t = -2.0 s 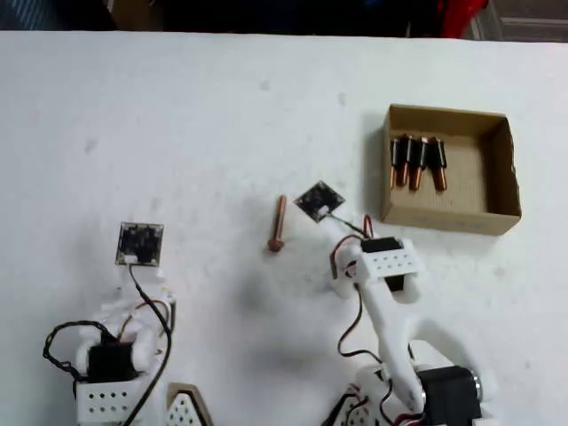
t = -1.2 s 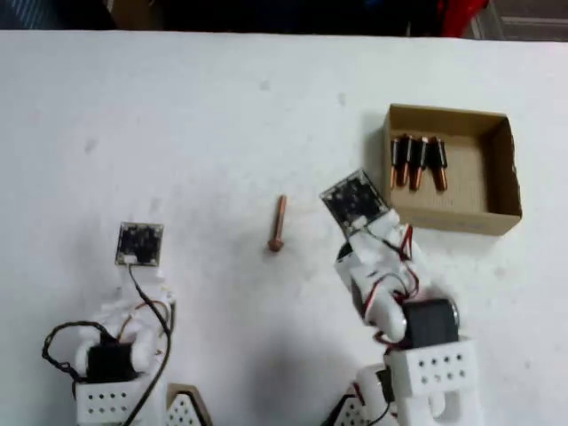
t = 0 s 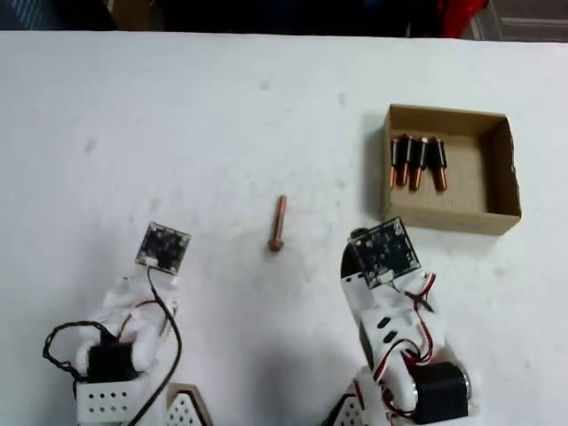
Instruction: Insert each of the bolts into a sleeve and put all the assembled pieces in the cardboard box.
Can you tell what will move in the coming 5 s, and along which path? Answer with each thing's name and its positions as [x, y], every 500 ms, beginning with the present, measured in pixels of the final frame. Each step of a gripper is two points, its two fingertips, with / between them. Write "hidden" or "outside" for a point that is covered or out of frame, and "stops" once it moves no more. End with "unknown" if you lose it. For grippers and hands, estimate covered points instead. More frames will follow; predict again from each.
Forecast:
copper bolt: [279, 224] [279, 224] [279, 224] [279, 224] [279, 224] [279, 224] [275, 220] [258, 204] [240, 187] [219, 170] [189, 187]
left gripper: [147, 284]/[154, 287] [141, 273]/[148, 275] [127, 248]/[135, 250] [173, 223]/[181, 226] [217, 204]/[227, 208] [248, 207]/[268, 216] [267, 213]/[291, 223] [251, 199]/[270, 207] [235, 186]/[250, 191] [215, 171]/[226, 174] [184, 186]/[195, 192]
right gripper: [351, 238]/[367, 233] [349, 242]/[364, 238] [342, 248]/[356, 243] [349, 243]/[364, 239] [355, 238]/[371, 235] stops

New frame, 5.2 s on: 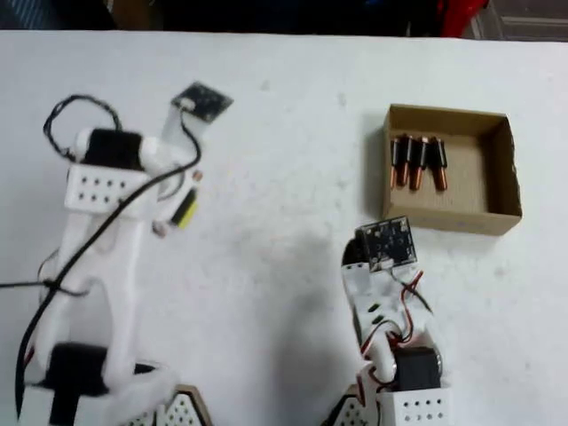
copper bolt: [178, 203] hidden hidden hidden hidden hidden hidden [198, 277] stops
left gripper: [173, 201]/[184, 209] [176, 247]/[184, 255] [179, 255]/[185, 264] [183, 263]/[186, 273] [186, 271]/[187, 282] [183, 262]/[185, 275] [179, 253]/[183, 267] [176, 250]/[182, 265] [174, 252]/[180, 268] [173, 258]/[179, 276] [176, 267]/[180, 286]

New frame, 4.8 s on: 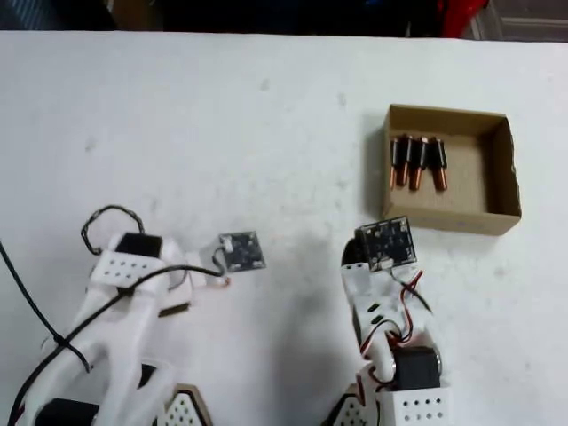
copper bolt: [198, 277] [198, 277] [198, 277] [199, 270] [205, 258] stops
left gripper: [175, 267]/[180, 286] [177, 268]/[181, 286] [179, 268]/[182, 286] [176, 258]/[179, 277] [168, 237]/[176, 257] [162, 227]/[178, 242] [160, 224]/[181, 236] [164, 229]/[185, 238] [169, 244]/[190, 248] [174, 247]/[204, 245] [177, 249]/[217, 244]

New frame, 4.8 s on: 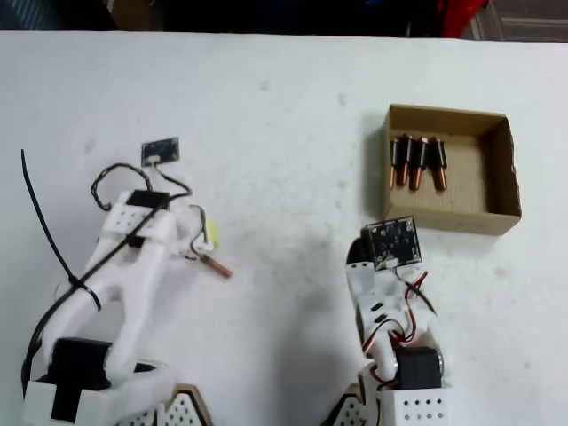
copper bolt: [205, 258] [205, 258] [207, 256] [193, 264] [192, 264] [192, 263] [190, 259] [180, 247] [177, 233] [175, 215] [184, 185]
black sleeve: [368, 241] [368, 241] [368, 241] [368, 241] [368, 241] [368, 241] [362, 243] [328, 255] [302, 252] [276, 246] [260, 234]
left gripper: [176, 248]/[213, 242] [179, 252]/[222, 248] [183, 252]/[223, 241] [186, 249]/[199, 247] [185, 249]/[199, 247] [185, 248]/[198, 246] [183, 244]/[196, 243] [177, 232]/[190, 234] [174, 215]/[188, 218] [172, 192]/[187, 194] [183, 159]/[200, 163]
right gripper: [359, 237]/[375, 234] [359, 237]/[375, 234] [359, 237]/[375, 234] [359, 237]/[375, 234] [359, 237]/[375, 234] [359, 237]/[375, 234] [352, 240]/[368, 236] [317, 253]/[331, 246] [291, 250]/[306, 240] [264, 244]/[280, 233] [247, 233]/[265, 220]

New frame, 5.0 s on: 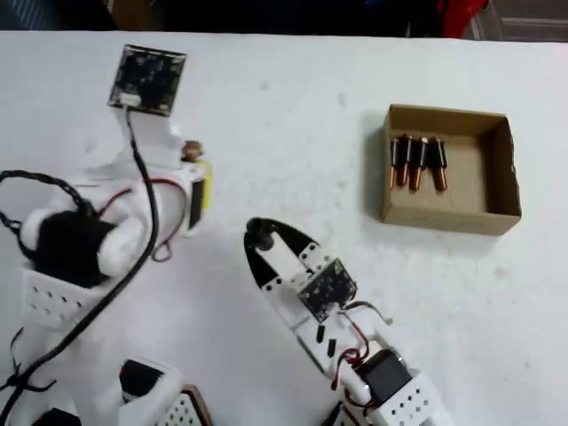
copper bolt: [184, 185] [249, 170] [262, 166] [260, 180] [258, 185] [259, 192] [259, 199] [262, 214] [270, 222] [275, 228] [275, 228]
black sleeve: [260, 234] [267, 229] [271, 228] stops
left gripper: [183, 159]/[200, 163] [246, 144]/[264, 148] [260, 141]/[278, 146] [254, 156]/[273, 161] [251, 161]/[271, 166] [251, 168]/[270, 173] [250, 177]/[270, 181] [252, 193]/[271, 198] [254, 197]/[300, 212] [247, 191]/[313, 212] [199, 166]/[272, 182]
right gripper: [247, 233]/[265, 220] [253, 228]/[271, 214] [259, 226]/[277, 212] [260, 225]/[278, 212] [261, 225]/[278, 212] [261, 226]/[278, 213] [261, 226]/[278, 213] [261, 227]/[279, 215] [261, 224]/[280, 212] stops

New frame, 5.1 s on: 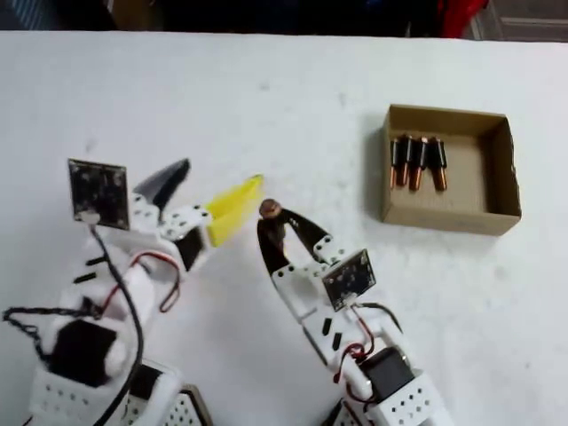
copper bolt: [275, 228] [277, 227] [284, 225] [285, 226] [285, 226] [285, 228] [318, 225] [372, 218] [427, 211] [458, 187] [475, 153]
black sleeve: [274, 225] [276, 225] [283, 222] [284, 223] [284, 224] [285, 226] [318, 223] [372, 215] [426, 208] hidden hidden
left gripper: [188, 161]/[262, 176] [139, 170]/[146, 173] [105, 202]/[111, 203] [130, 222]/[137, 223] [149, 258]/[156, 259] [155, 281]/[163, 282] stops
right gripper: [261, 223]/[281, 210] [263, 222]/[283, 210] [269, 218]/[291, 208] [271, 219]/[292, 209] [271, 219]/[292, 209] [271, 221]/[292, 211] [305, 215]/[326, 208] [361, 204]/[384, 200] [416, 193]/[441, 193] [450, 170]/[473, 172] [470, 138]/[487, 142]

